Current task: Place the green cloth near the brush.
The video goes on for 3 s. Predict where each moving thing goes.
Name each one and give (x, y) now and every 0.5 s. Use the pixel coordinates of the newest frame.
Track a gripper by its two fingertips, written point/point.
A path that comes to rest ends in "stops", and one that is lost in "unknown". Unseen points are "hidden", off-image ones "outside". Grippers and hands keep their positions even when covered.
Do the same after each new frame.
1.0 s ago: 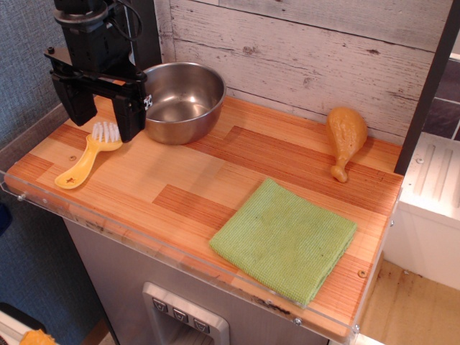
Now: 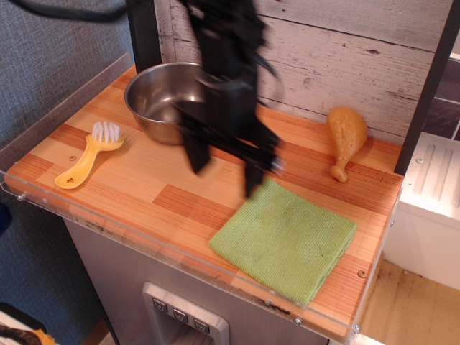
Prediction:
green cloth: (283, 241) (283, 241) (283, 241) (266, 225) (190, 187) (149, 185) (142, 188)
black robot gripper: (199, 170)/(250, 196) (233, 207)/(277, 238) (240, 221)/(281, 253) (224, 206)/(262, 236) (152, 176)/(185, 199) (114, 169)/(148, 191) (116, 147)/(152, 171)

